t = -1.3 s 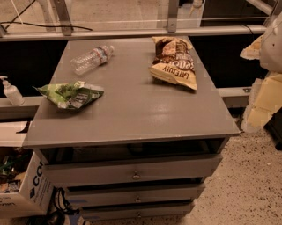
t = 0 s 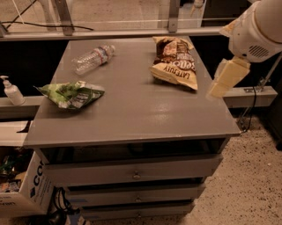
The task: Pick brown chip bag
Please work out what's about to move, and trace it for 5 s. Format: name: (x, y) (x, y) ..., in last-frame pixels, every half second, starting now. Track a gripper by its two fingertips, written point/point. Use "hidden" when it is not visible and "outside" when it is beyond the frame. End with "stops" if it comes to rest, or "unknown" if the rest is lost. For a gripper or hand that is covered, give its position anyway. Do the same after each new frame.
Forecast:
brown chip bag: (174, 62) (174, 62) (174, 62) (174, 62) (174, 62) (174, 62) (174, 61) (174, 60) (174, 56) (174, 52) (168, 46)
robot gripper: (211, 97)/(221, 32) (202, 87)/(215, 28) (193, 78)/(209, 25) (189, 81)/(207, 28) (180, 80)/(200, 33) (174, 78)/(193, 38) (170, 79)/(189, 44) (169, 80)/(185, 52) (170, 73)/(181, 53) (171, 64)/(178, 50) (168, 57)/(174, 45)

